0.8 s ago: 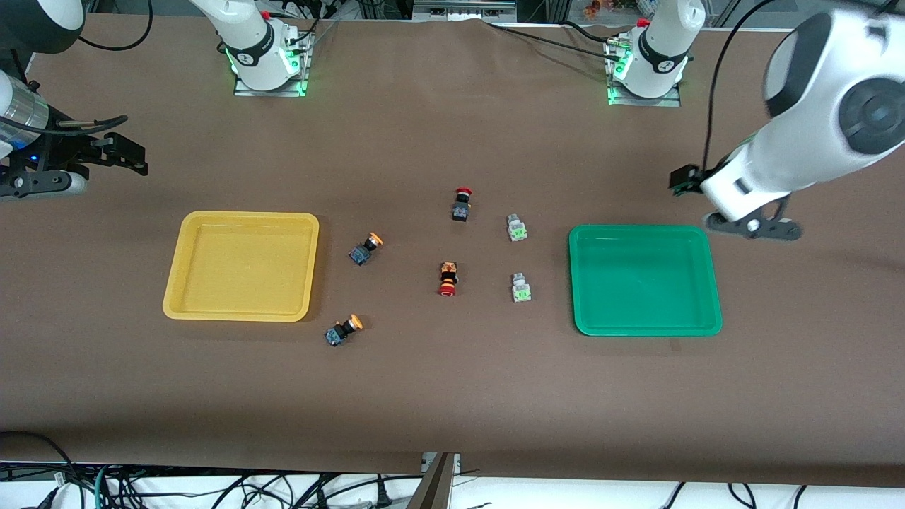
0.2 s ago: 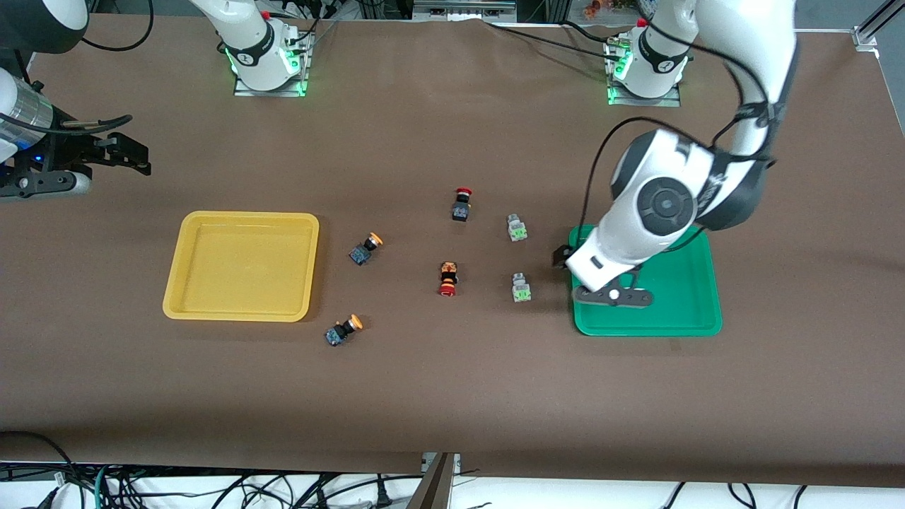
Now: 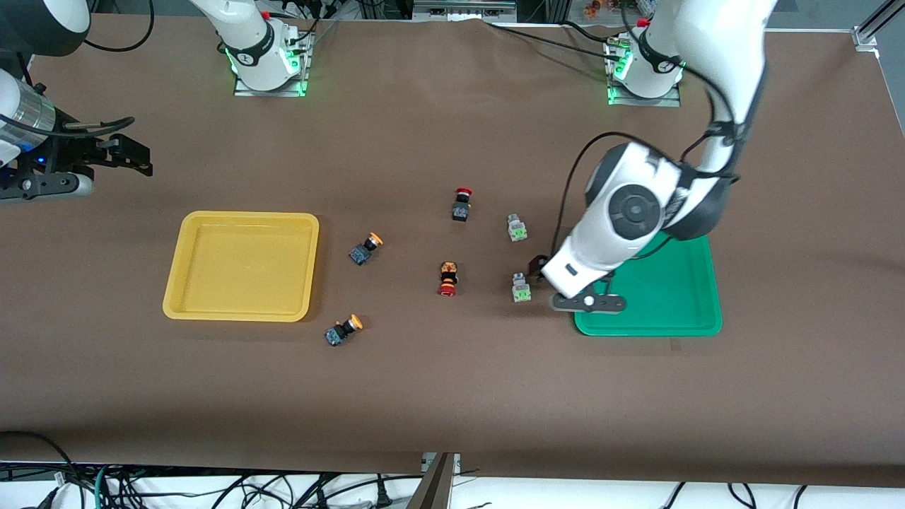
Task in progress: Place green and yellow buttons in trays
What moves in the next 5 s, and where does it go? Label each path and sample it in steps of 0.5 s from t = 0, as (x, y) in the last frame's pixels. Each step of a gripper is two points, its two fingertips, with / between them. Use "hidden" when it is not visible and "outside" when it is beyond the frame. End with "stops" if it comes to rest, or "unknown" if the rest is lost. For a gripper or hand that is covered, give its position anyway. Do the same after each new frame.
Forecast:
green and white button: (520, 288) hidden hidden hidden (624, 264) hidden (618, 279) stops
yellow-capped black button: (342, 329) (342, 329) (342, 329) (342, 329) (342, 329) (338, 324) (322, 310) (290, 288) (262, 269) stops
robot's left gripper: (538, 278)/(580, 281) (498, 293)/(535, 296) (504, 292)/(527, 294) (541, 280)/(558, 281) (619, 277)/(636, 280) (585, 264)/(622, 272) (505, 223)/(543, 224) (496, 225)/(531, 226) (506, 230)/(522, 230) (587, 233)/(605, 233) (656, 275)/(673, 279)
robot's right gripper: (96, 176)/(149, 172) (176, 218)/(221, 219) (290, 275)/(324, 293) (319, 310)/(338, 342) (327, 309)/(346, 340) (332, 318)/(343, 335) (303, 300)/(316, 312) (250, 284)/(265, 292) (246, 264)/(276, 277) (315, 249)/(345, 273) (353, 241)/(381, 263)

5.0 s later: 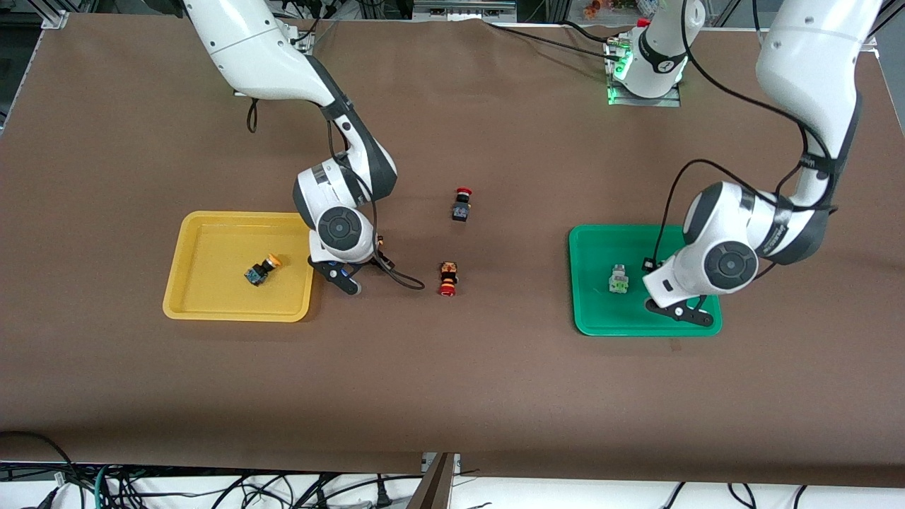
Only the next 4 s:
yellow-capped black button: hidden (368, 250) (335, 247) (305, 245) hidden hidden (293, 242) stops
robot's left gripper: (655, 272)/(673, 277) (650, 281)/(686, 291) (721, 233)/(781, 241) (731, 213)/(789, 219) (731, 185)/(790, 189) (728, 185)/(787, 189) stops
robot's right gripper: (353, 241)/(381, 263) (354, 244)/(379, 264) (346, 253)/(358, 263) (274, 241)/(289, 248) (259, 234)/(294, 245) (201, 232)/(247, 243) (100, 186)/(153, 193) (99, 185)/(150, 186) (103, 181)/(154, 179)

